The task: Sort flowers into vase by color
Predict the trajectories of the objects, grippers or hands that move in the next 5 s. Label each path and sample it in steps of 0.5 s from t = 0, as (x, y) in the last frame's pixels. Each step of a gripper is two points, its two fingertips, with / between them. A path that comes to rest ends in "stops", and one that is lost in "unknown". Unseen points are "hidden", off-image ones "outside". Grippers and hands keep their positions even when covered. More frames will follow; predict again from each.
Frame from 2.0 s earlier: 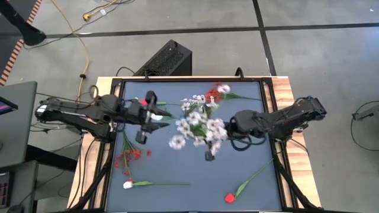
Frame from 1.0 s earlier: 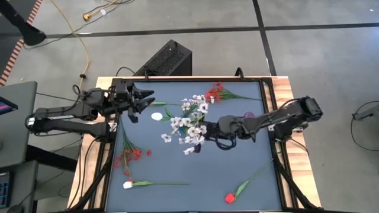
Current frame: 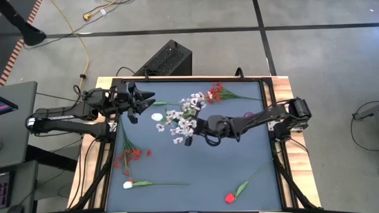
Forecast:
white blossom bunch: (180, 122) (179, 118) (179, 118) (178, 119) (178, 118) (174, 120) (171, 120) stops
white tulip: (168, 118) (168, 117) (168, 116) (168, 116) (168, 115) (169, 112) stops
robot's left gripper: (155, 94)/(155, 100) (155, 95)/(155, 101) (156, 97)/(155, 102) (156, 98)/(156, 104) (156, 99)/(156, 104) (156, 99)/(156, 105) (157, 115)/(156, 121) (153, 133)/(150, 138) (146, 150)/(143, 156) (147, 174)/(144, 180) (155, 184)/(155, 190)
robot's right gripper: (174, 118)/(174, 118) (176, 115)/(176, 114) (176, 116)/(177, 115) (175, 116)/(177, 114) (174, 121)/(178, 112) (181, 132)/(183, 121) (196, 149)/(196, 138) (202, 162)/(203, 151) (202, 163)/(203, 152) (207, 165)/(205, 154) (211, 169)/(207, 157)

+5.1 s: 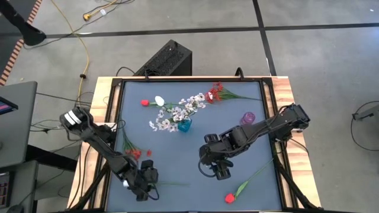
white tulip: (150, 184) (151, 183) (151, 182) (152, 171) (151, 166) (155, 170) (155, 171) (155, 171) (156, 175) (157, 189) (145, 186)
robot's left gripper: (156, 183)/(155, 189) (157, 180)/(155, 186) (155, 179)/(155, 180) (163, 169)/(163, 169) (162, 169)/(162, 169) (166, 170)/(166, 170) (166, 171)/(166, 171) (165, 173)/(165, 173) (165, 173)/(165, 173) (163, 175)/(160, 179) (157, 164)/(151, 169)
robot's right gripper: (210, 169)/(207, 158) (202, 172)/(201, 160) (203, 175)/(203, 164) (200, 175)/(200, 167) (195, 175)/(194, 166) (189, 173)/(188, 165) (184, 172)/(184, 162) (185, 170)/(185, 165) (186, 172)/(186, 171) (194, 184)/(194, 184) (184, 174)/(184, 174)

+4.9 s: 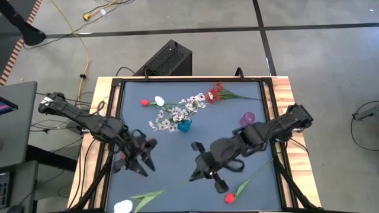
white tulip: (151, 195) (123, 153) (122, 139) (123, 133) (122, 113) (131, 79) (162, 59) (169, 66) (176, 73) (180, 80) (182, 88)
robot's left gripper: (154, 171)/(148, 176) (156, 150)/(152, 158) (153, 142)/(150, 151) (143, 137)/(143, 139) (146, 123)/(146, 123) (143, 70)/(143, 70) (176, 65)/(176, 65) (179, 71)/(179, 71) (184, 82)/(184, 82) (187, 89)/(187, 89) (191, 96)/(191, 96)
robot's right gripper: (191, 181)/(191, 181) (165, 154)/(165, 154) (163, 148)/(163, 148) (164, 148)/(164, 147) (169, 152)/(167, 140) (207, 146)/(204, 131) (213, 144)/(211, 130) (205, 140)/(206, 126) (203, 135)/(205, 122) (205, 138)/(206, 125) (207, 142)/(207, 129)

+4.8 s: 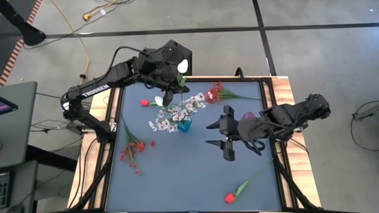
white tulip: (182, 84) (183, 93) (183, 98) (184, 102) (184, 106) stops
robot's left gripper: (189, 91)/(189, 91) (190, 99)/(190, 99) (190, 100)/(190, 100) (188, 105)/(188, 105) (189, 111)/(189, 111) stops
robot's right gripper: (206, 141)/(207, 128) (207, 141)/(208, 128) (207, 141)/(208, 128) (206, 139)/(208, 126) (206, 139)/(208, 126) (206, 138)/(207, 125) (206, 138)/(207, 125) (205, 138)/(207, 125) (202, 135)/(204, 122) (201, 130)/(204, 118) (201, 128)/(203, 116)

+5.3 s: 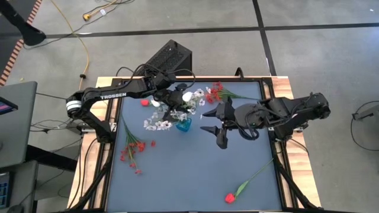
robot's left gripper: (190, 110)/(189, 112) (190, 108)/(189, 112) (191, 102)/(189, 107) (185, 99)/(183, 105) (184, 89)/(183, 95) (172, 79)/(172, 86) (154, 82)/(154, 87) (150, 88)/(151, 94) (152, 92)/(153, 97) (154, 90)/(156, 95) (156, 87)/(157, 92)
robot's right gripper: (201, 127)/(204, 115) (202, 128)/(204, 115) (202, 128)/(204, 115) (202, 128)/(204, 115) (202, 128)/(205, 116) (218, 145)/(218, 133) (239, 171)/(233, 160) (247, 188)/(241, 178) (251, 187)/(245, 177) (251, 185)/(247, 179) (249, 184)/(249, 183)

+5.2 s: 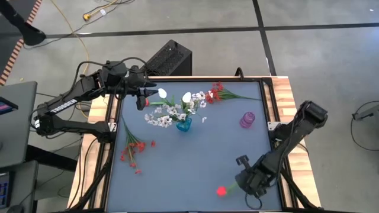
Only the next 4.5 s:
red tulip: (242, 180) (238, 135) (252, 99) (254, 97) (257, 94) (257, 93) (255, 95) (251, 99) (247, 102) (245, 104)
robot's right gripper: (244, 180)/(244, 180) (233, 135)/(233, 135) (250, 99)/(250, 99) (254, 95)/(254, 95) (256, 93)/(256, 93) (256, 92)/(256, 92) (255, 93)/(255, 93) (250, 99)/(250, 99) (246, 104)/(248, 103) (242, 116)/(247, 111)

